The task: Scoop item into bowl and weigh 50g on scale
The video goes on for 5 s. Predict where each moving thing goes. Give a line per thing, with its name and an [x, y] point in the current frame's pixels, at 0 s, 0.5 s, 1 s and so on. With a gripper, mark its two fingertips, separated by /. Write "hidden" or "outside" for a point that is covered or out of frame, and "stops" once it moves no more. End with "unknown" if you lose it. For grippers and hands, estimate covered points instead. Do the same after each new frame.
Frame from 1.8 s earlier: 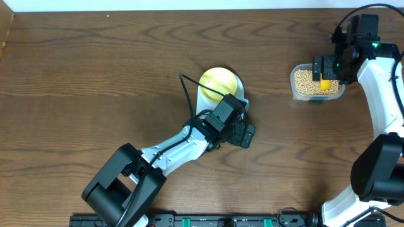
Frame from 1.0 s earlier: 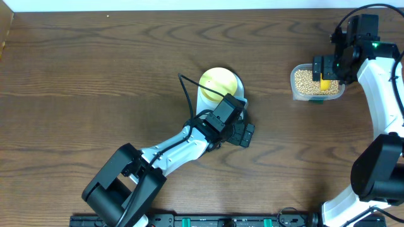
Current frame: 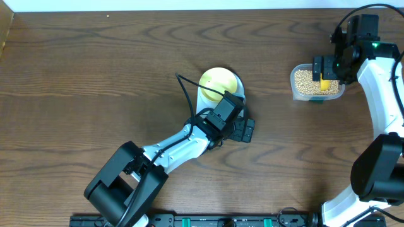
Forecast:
robot's left gripper: [226, 121]/[252, 128] [224, 122]/[250, 127] [224, 122]/[250, 127] [224, 122]/[250, 126] [223, 120]/[250, 124] [225, 116]/[252, 119] [226, 118]/[252, 124] [200, 134]/[228, 142] [156, 125]/[185, 124] [133, 100]/[160, 92] [129, 115]/[155, 107]

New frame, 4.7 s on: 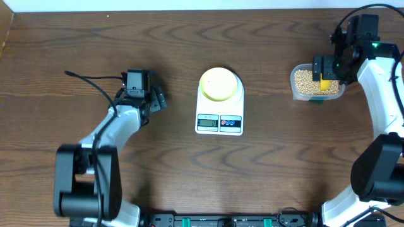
robot's left gripper: [129, 105]/[156, 97] [131, 124]/[157, 117] [140, 151]/[162, 144] [168, 141]/[194, 147] [190, 129]/[214, 138] [197, 130]/[222, 139] [194, 139]/[219, 153] [189, 131]/[204, 154] [186, 124]/[197, 149] [180, 129]/[190, 154] [180, 125]/[188, 152]

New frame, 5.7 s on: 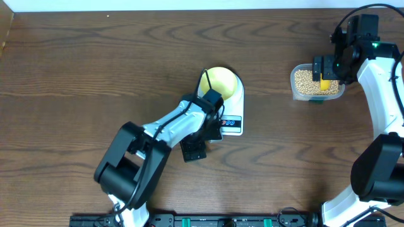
robot's left gripper: [184, 134]/[191, 160] [183, 133]/[190, 159] [206, 127]/[217, 151] [208, 124]/[228, 142] [212, 134]/[213, 134] [190, 136]/[191, 136] [176, 141]/[177, 141] [150, 139]/[161, 140] [156, 122]/[157, 122] [169, 134]/[170, 135] [185, 133]/[185, 133]

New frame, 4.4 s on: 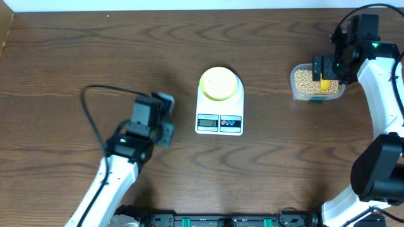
robot's left gripper: [162, 124]/[163, 124] [184, 133]/[185, 134] [191, 136]/[192, 136] [190, 124]/[193, 138] [189, 119]/[194, 146] stops

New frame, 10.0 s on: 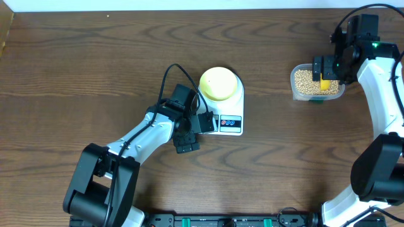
robot's left gripper: [189, 119]/[194, 146] [189, 119]/[194, 146] [189, 119]/[194, 146] [193, 114]/[198, 142] [206, 118]/[213, 148] [218, 122]/[229, 146] [217, 123]/[234, 144] [225, 126]/[241, 150] [226, 124]/[242, 147] [228, 126]/[244, 149] [229, 123]/[245, 146]

